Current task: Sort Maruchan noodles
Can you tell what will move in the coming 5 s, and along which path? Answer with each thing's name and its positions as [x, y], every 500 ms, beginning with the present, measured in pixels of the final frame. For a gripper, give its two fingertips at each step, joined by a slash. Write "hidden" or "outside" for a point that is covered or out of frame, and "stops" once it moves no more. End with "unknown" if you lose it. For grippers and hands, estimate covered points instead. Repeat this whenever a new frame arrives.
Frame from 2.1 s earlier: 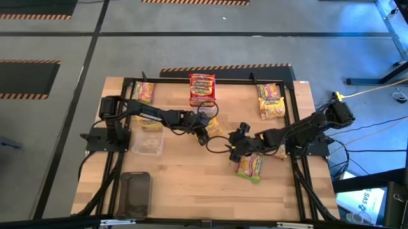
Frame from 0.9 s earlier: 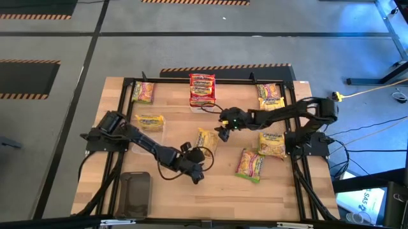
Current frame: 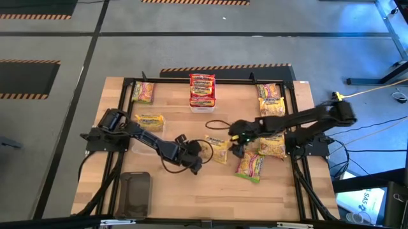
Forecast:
robot's left gripper: [194, 148]/[198, 154] [195, 150]/[198, 156] [197, 149]/[198, 156] [199, 145]/[200, 152] [203, 149]/[204, 156] [204, 149]/[205, 156] [206, 150]/[207, 156] [198, 148]/[199, 155] [202, 143]/[203, 152] [208, 146]/[209, 157] [207, 149]/[208, 159]
robot's right gripper: [228, 151]/[230, 143] [226, 148]/[230, 137] [225, 148]/[230, 143] [222, 150]/[228, 147] [215, 151]/[221, 148] [212, 151]/[218, 146] [208, 150]/[212, 146] [211, 150]/[212, 148] [211, 156]/[211, 152] stops

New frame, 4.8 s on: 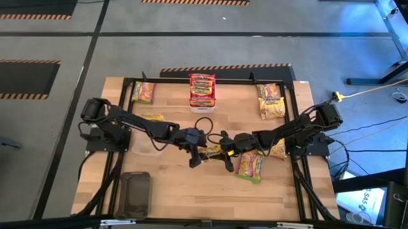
yellow Maruchan noodle packet: [210, 153] [211, 153] [198, 148] [154, 127] stops
robot's left gripper: [207, 148]/[208, 159] [207, 152]/[208, 157] [193, 148]/[194, 153] [148, 128]/[149, 133] [142, 129]/[143, 133] [149, 132]/[149, 136] [150, 130]/[151, 135] [149, 128]/[151, 134] [149, 123]/[152, 130] [150, 118]/[153, 125] [168, 118]/[170, 125]
robot's right gripper: [209, 157]/[209, 153] [209, 156]/[209, 152] [222, 161]/[220, 150] [222, 153]/[222, 143] [219, 155]/[220, 144] stops

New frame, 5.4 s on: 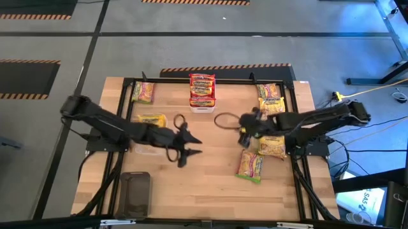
yellow Maruchan noodle packet: [272, 144] [272, 144] [271, 144] [264, 141] [253, 137] [246, 135] [237, 135] [227, 139] [221, 145] stops
robot's left gripper: [202, 143]/[202, 151] [206, 154]/[207, 161] [208, 154]/[208, 161] [208, 155]/[208, 162] [208, 155]/[208, 162] [208, 155]/[208, 162] [207, 156]/[208, 163] [206, 161]/[206, 168] [209, 157]/[210, 165] [211, 159]/[211, 166] [214, 158]/[215, 165]
robot's right gripper: [235, 131]/[239, 123] [265, 137]/[266, 135] [285, 152]/[285, 152] [286, 151]/[286, 151] [267, 144]/[267, 144] [252, 132]/[252, 132] [241, 132]/[241, 132] [220, 141]/[220, 141] [228, 129]/[229, 128] [221, 140]/[224, 133] [221, 145]/[224, 138]

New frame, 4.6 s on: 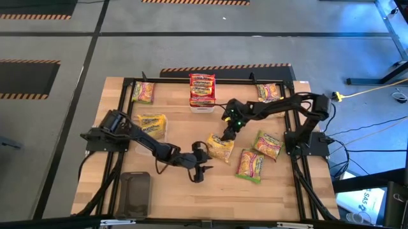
yellow Maruchan noodle packet: [219, 148] [220, 148] [219, 148] [220, 151] [218, 154] [216, 158] [214, 158] [213, 156] [213, 154] [216, 149] [216, 146]
robot's left gripper: [212, 159]/[213, 167] [214, 157]/[215, 164] [214, 156]/[215, 163] [207, 159]/[208, 166] [204, 151]/[205, 159] [210, 152]/[211, 162] [210, 153]/[211, 161] [207, 154]/[208, 159] [209, 152]/[210, 157] [213, 144]/[214, 150] [214, 142]/[215, 148]
robot's right gripper: [221, 141]/[224, 134] [220, 147]/[223, 140] [217, 152]/[219, 146] [216, 154]/[217, 152] [217, 158]/[217, 154] [214, 160]/[214, 157] [211, 161]/[211, 157] [233, 161]/[232, 150] [228, 159]/[226, 149] [222, 156]/[220, 144] [219, 155]/[217, 144]

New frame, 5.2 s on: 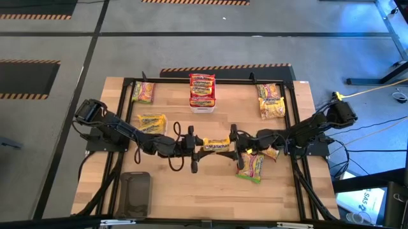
yellow Maruchan noodle packet: [216, 146] [215, 146] [215, 146] [215, 146] [215, 146] hidden hidden hidden hidden hidden [153, 134]
robot's left gripper: [214, 143]/[215, 149] [202, 139]/[203, 149] [208, 131]/[209, 142] [217, 138]/[218, 150] [214, 143]/[215, 152] [210, 144]/[211, 149] [176, 132]/[177, 138] [149, 130]/[150, 135] [151, 135]/[152, 140] [155, 138]/[155, 143] [158, 135]/[159, 143]
robot's right gripper: [216, 154]/[215, 146] [216, 152]/[215, 147] [216, 150]/[216, 146] [216, 151]/[216, 146] [216, 151]/[216, 146] [219, 155]/[217, 145] [226, 157]/[223, 145] stops

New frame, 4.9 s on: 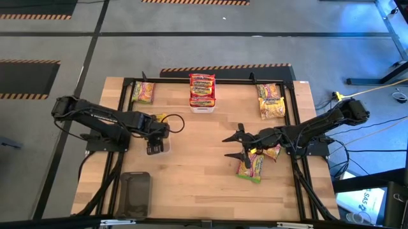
yellow Maruchan noodle packet: [272, 107] [272, 107] [272, 107] [272, 107] [272, 107] [272, 107] [268, 109] [252, 116] [230, 132] [213, 149] [214, 150]
robot's left gripper: [158, 135]/[158, 142] [155, 136]/[156, 144] [155, 130]/[156, 138] [169, 130]/[170, 138] [206, 155]/[206, 164] [208, 161]/[208, 170] [208, 162]/[208, 170] [208, 162]/[208, 170] [209, 162]/[208, 170] [209, 162]/[209, 170] [205, 166]/[206, 174]
robot's right gripper: [224, 155]/[223, 142] [224, 155]/[223, 142] [224, 155]/[223, 143] [224, 152]/[223, 140] [240, 112]/[245, 106] [265, 105]/[265, 104] [269, 110]/[269, 110] [255, 121]/[255, 121] [234, 133]/[234, 133] [216, 150]/[217, 150] [235, 136]/[235, 136]

